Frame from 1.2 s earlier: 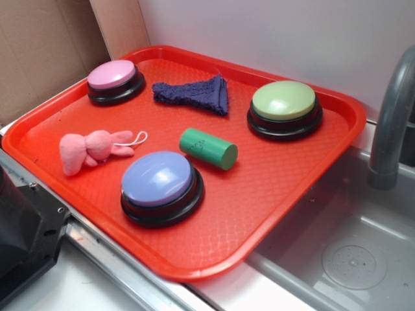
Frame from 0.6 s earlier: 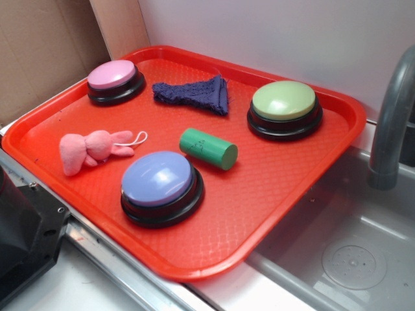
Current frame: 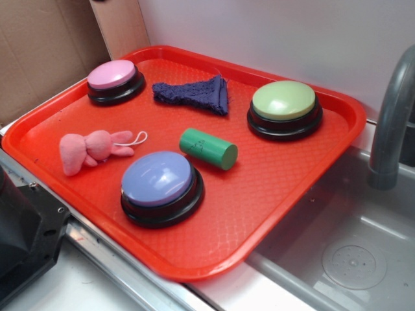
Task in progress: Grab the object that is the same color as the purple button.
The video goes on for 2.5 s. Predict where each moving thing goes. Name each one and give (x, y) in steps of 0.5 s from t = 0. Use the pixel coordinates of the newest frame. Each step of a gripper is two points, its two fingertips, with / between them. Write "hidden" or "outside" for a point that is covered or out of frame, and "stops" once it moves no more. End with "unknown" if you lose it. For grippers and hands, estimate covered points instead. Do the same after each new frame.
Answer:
dark purple cloth: (194, 95) (194, 95) (194, 95) (195, 94) (196, 93) (171, 60)
robot's right gripper: outside/(116, 4) (153, 42)/(158, 70) (166, 82)/(167, 110) (172, 95)/(176, 117) (169, 94)/(175, 107) (131, 56)/(143, 61)

